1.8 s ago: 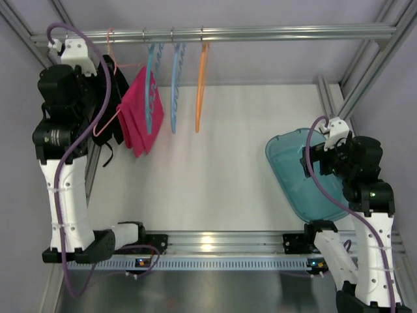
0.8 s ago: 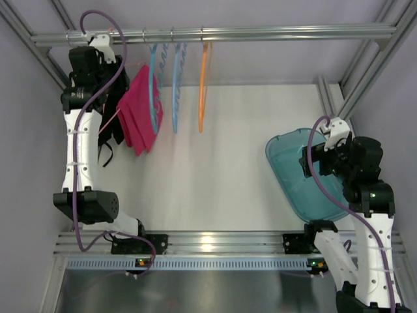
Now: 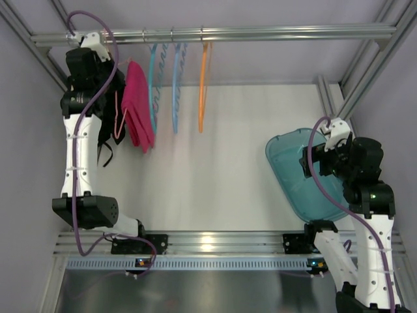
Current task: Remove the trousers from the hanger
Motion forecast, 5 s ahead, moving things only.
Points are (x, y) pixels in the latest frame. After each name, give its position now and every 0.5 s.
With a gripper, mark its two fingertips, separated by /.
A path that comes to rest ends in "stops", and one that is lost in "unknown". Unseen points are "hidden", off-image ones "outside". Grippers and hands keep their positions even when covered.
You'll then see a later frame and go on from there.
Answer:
pink trousers: (137, 108) (136, 111) (139, 121) (141, 126) (137, 123) (134, 121) (136, 121) (140, 127) (144, 134) (146, 130) (147, 129)
pink wire hanger: (120, 87) (116, 98) (117, 113) (117, 118) (115, 115) (114, 113) (110, 117) (116, 121) (122, 125) (125, 118) (126, 114)
robot's left gripper: (121, 75)/(121, 75) (119, 80)/(119, 80) (119, 105)/(120, 105) (123, 105)/(123, 105) (118, 108)/(118, 108) (117, 100)/(117, 100) (112, 98)/(112, 98) (121, 113)/(121, 113) (127, 112)/(127, 112) (130, 105)/(130, 105) (131, 100)/(131, 100)
robot's right gripper: (301, 159)/(326, 151) (301, 159)/(326, 151) (295, 155)/(318, 146) (291, 155)/(314, 145) (289, 153)/(311, 142) (289, 153)/(311, 142) (290, 153)/(312, 142) (290, 153)/(313, 142) (291, 154)/(313, 143) (298, 121)/(324, 114) (301, 96)/(327, 90)

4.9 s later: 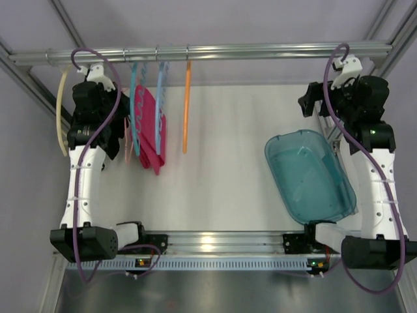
pink trousers: (147, 129) (147, 128) (146, 125) (144, 121) (143, 116) (143, 138) (151, 166) (170, 182) (183, 169) (207, 175) (237, 166)
pink wire hanger: (126, 114) (126, 113) (126, 108) (126, 103) (125, 98) (124, 125) (131, 161) (146, 177) (162, 159) (190, 152) (225, 142)
robot's left gripper: (131, 101)/(131, 101) (130, 99)/(131, 99) (131, 96)/(131, 96) (130, 85)/(131, 85) (130, 82)/(131, 82) (125, 108)/(125, 108) (136, 153)/(136, 153) (161, 178)/(161, 178) (163, 142)/(163, 142) (202, 153)/(203, 153) (243, 137)/(243, 137)
robot's right gripper: (300, 99)/(326, 94) (313, 77)/(339, 76) (313, 63)/(338, 64) (311, 52)/(335, 53) (306, 53)/(333, 51) (299, 80)/(325, 70) (286, 112)/(306, 97) (267, 141)/(283, 124) (269, 141)/(287, 125) (269, 138)/(287, 124) (278, 135)/(300, 122)

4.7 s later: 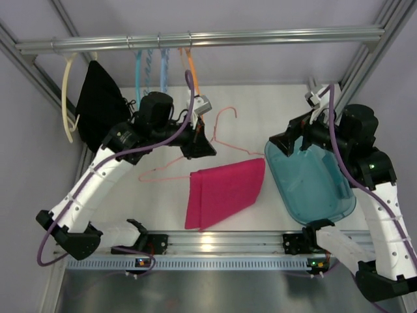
pink trousers: (223, 192) (248, 145) (255, 131) (257, 126) (259, 122) (261, 122) (271, 124) (293, 123) (334, 162) (316, 186) (311, 177)
pink wire hanger: (205, 156) (242, 130) (257, 117) (261, 114) (262, 112) (257, 115) (248, 126) (240, 139) (240, 136) (238, 121) (229, 94)
robot's left gripper: (216, 152)/(216, 153) (255, 121)/(255, 121) (262, 101)/(262, 101) (265, 100)/(266, 100) (266, 97)/(266, 97) (263, 97)/(263, 97) (252, 112)/(253, 112) (243, 127)/(244, 127) (242, 123)/(242, 124) (241, 111)/(241, 111) (227, 77)/(227, 77)
robot's right gripper: (271, 138)/(289, 123) (280, 135)/(303, 121) (267, 145)/(286, 133) (255, 138)/(274, 124) (257, 129)/(271, 120) (266, 122)/(266, 122) (278, 109)/(278, 108) (322, 102)/(322, 102) (366, 140)/(366, 140) (335, 153)/(335, 153) (304, 142)/(331, 141)

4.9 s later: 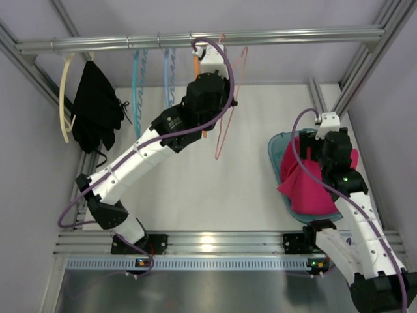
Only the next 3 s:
pink wire hanger: (230, 98) (227, 78) (226, 77) (229, 83) (228, 84) stops
robot's left gripper: (230, 83)/(230, 83) (227, 64)/(227, 64) (227, 63)/(228, 63) (222, 68)/(233, 67) (201, 72)/(225, 73) (177, 91)/(204, 100) (116, 118)/(144, 119)
robot's right gripper: (305, 143)/(331, 142) (307, 141)/(335, 140) (307, 143)/(335, 142) (307, 143)/(335, 142) (304, 140)/(332, 138) (296, 140)/(322, 137) (293, 141)/(318, 137)

